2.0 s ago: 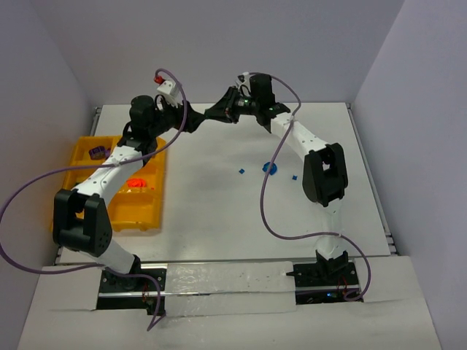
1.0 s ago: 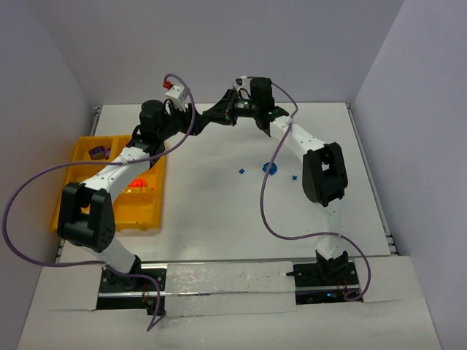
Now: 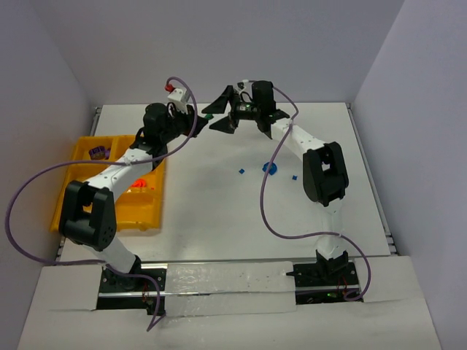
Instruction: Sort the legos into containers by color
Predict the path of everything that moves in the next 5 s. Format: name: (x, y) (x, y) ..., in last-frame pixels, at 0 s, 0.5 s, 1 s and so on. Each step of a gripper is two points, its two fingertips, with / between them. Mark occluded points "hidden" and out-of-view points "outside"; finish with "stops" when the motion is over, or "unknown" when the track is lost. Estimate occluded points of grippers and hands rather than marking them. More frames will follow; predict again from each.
green lego brick: (208, 117) (158, 130) (116, 162) (89, 168) (77, 172) (79, 175) (97, 178) stops
robot's left gripper: (206, 120)/(207, 120) (163, 132)/(164, 133) (111, 167)/(112, 167) (84, 169)/(85, 169) (75, 174)/(77, 174) (75, 176)/(76, 176) (74, 170)/(85, 170) (108, 142)/(119, 145) (137, 139)/(145, 143) (143, 138)/(150, 142) (144, 140)/(152, 143)
robot's right gripper: (202, 112)/(208, 127) (216, 118)/(227, 130) (228, 125)/(244, 129) (233, 126)/(251, 125) (241, 130)/(259, 124) (245, 133)/(263, 127) (252, 148)/(269, 141) (264, 160)/(275, 152) (286, 166)/(287, 157) (282, 172)/(278, 163) (273, 170)/(268, 162)

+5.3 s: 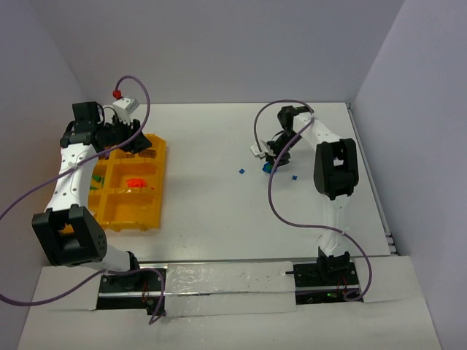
blue arch lego: (270, 168) (270, 168) (270, 168) (259, 163) (228, 148) (214, 129) (211, 125) (212, 128) (212, 129) (210, 135) (177, 147)
green lego brick: (269, 168) (269, 168) (269, 168) (257, 160) (225, 141) (214, 120) (213, 116) (213, 118) (213, 119) (210, 125) (217, 123)
small blue lego brick: (265, 169) (265, 169) (265, 169) (253, 160) (223, 138) (214, 116) (213, 112) (212, 114) (213, 115) (210, 121) (218, 119)
robot's left gripper: (144, 140)/(152, 143) (145, 141)/(152, 144) (145, 141)/(152, 144) (150, 140)/(158, 144) (177, 144)/(182, 147) (185, 141)/(192, 141) (196, 131)/(201, 130) (205, 129)/(210, 127) (208, 125)/(208, 125) (205, 131)/(206, 130) (170, 145)/(171, 145)
robot's right gripper: (271, 170)/(266, 163) (270, 172)/(266, 165) (270, 172)/(266, 167) (262, 167)/(261, 165) (222, 148)/(222, 145) (214, 121)/(216, 120) (210, 121)/(213, 120) (210, 123)/(213, 123) (210, 124)/(213, 123) (210, 128)/(213, 128) (215, 128)/(218, 126)

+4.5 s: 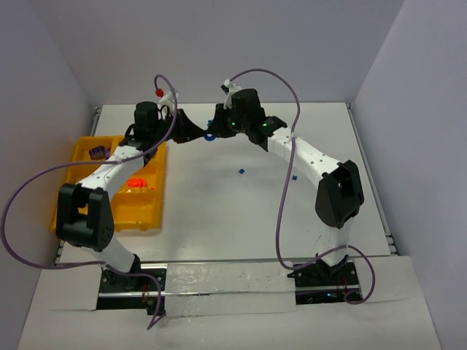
blue arch lego: (209, 136) (174, 147) (155, 175) (138, 199) (133, 206) (127, 213) (123, 217) stops
green lego brick: (210, 125) (217, 122) (217, 140) (217, 155) (215, 158) (214, 161) (211, 162) (209, 161) (206, 160) stops
small blue lego brick: (210, 122) (218, 119) (217, 136) (216, 152) (214, 155) (212, 157) (209, 159) (206, 157) (204, 156) (201, 155) (201, 152)
robot's left gripper: (204, 133)/(205, 132) (169, 146)/(170, 146) (144, 172)/(145, 173) (135, 196)/(136, 197) (126, 203)/(133, 207) (138, 176)/(147, 185) (183, 150)/(187, 159) (193, 146)/(196, 155) (199, 149)/(201, 160) (202, 150)/(203, 158) (203, 152)/(203, 155)
robot's right gripper: (209, 130)/(212, 129) (215, 127)/(218, 126) (216, 149)/(217, 146) (219, 160)/(220, 157) (220, 161)/(221, 158) (219, 169)/(219, 166) (211, 161)/(210, 158) (210, 163)/(208, 160) (207, 164)/(206, 161) (203, 164)/(203, 160) (203, 163)/(202, 160)

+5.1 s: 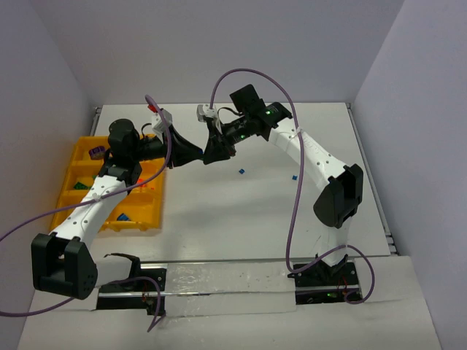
green lego brick: (204, 157) (200, 158) (208, 154) (211, 149) (212, 148) (212, 147) (203, 147) (195, 146) (173, 150) (136, 158) (99, 166)
small blue lego brick: (201, 152) (203, 143) hidden hidden (132, 217) (136, 220) stops
robot's left gripper: (203, 151)/(204, 154) (203, 141)/(204, 144) (147, 155)/(149, 157) (128, 199)/(131, 200) (121, 202)/(131, 206) (149, 148)/(157, 152) (180, 137)/(186, 136) (186, 141)/(191, 141) (190, 142)/(191, 142) (145, 138)/(146, 138) (86, 160)/(88, 159)
robot's right gripper: (203, 163)/(202, 159) (201, 164)/(201, 160) (215, 160)/(215, 156) (212, 153)/(213, 150) (213, 154)/(213, 151) (210, 146)/(211, 143) (192, 150)/(193, 147) (189, 147)/(190, 143) (189, 147)/(190, 143) (188, 158)/(195, 134) (221, 142)/(233, 125)

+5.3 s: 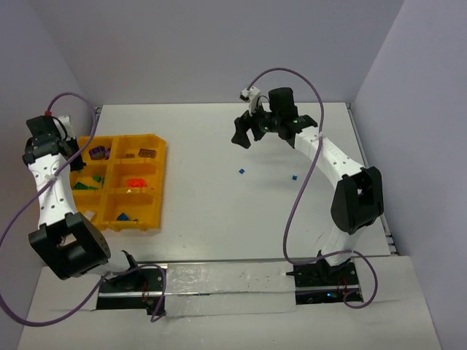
green lego brick: (79, 170) (82, 175) (86, 180) stops
small blue lego brick: (295, 177) (295, 177) (295, 177) (295, 177) (295, 177) (295, 177) (295, 177) (295, 177) (288, 174) (263, 157) (234, 141)
robot's left gripper: (77, 168)/(79, 167) (82, 176)/(84, 176) (81, 178)/(93, 176) (89, 143)/(102, 142) (88, 143)/(102, 142) (89, 144)/(103, 143) (90, 145)/(104, 144) (92, 147)/(107, 146) (98, 143)/(117, 143) (140, 130)/(157, 137) (183, 145)/(195, 154)
robot's right gripper: (232, 140)/(245, 126) (245, 133)/(259, 121) (262, 134)/(277, 125) (289, 165)/(300, 161) (298, 176)/(307, 176) (293, 172)/(305, 174) (289, 173)/(300, 175) (290, 176)/(299, 178) (289, 174)/(289, 174) (256, 140)/(256, 140) (234, 137)/(234, 137)

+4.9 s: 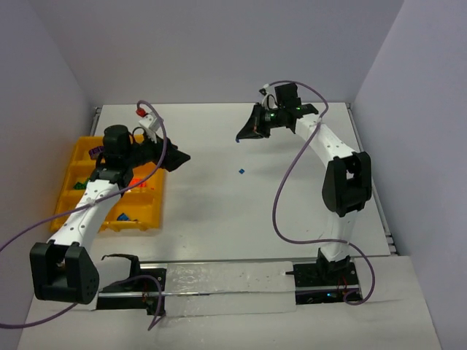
small blue lego brick: (237, 141) (222, 142) (220, 140) hidden hidden hidden hidden hidden hidden (120, 206) hidden
robot's left gripper: (178, 147)/(190, 155) (210, 142)/(220, 150) (216, 133)/(226, 140) (218, 136)/(224, 141) (221, 139)/(223, 141) (196, 150)/(199, 152) (135, 180)/(139, 182) (120, 206)/(124, 207) (111, 205)/(122, 207) (171, 157)/(179, 163) (235, 154)/(241, 158)
robot's right gripper: (237, 137)/(237, 137) (220, 139)/(220, 139) (218, 138)/(218, 138) (218, 138)/(218, 138) (217, 138)/(218, 138) (223, 134)/(234, 143) (238, 144)/(255, 139) (246, 149)/(264, 144) (243, 158)/(261, 151) (265, 147)/(284, 145) (283, 150)/(302, 150)

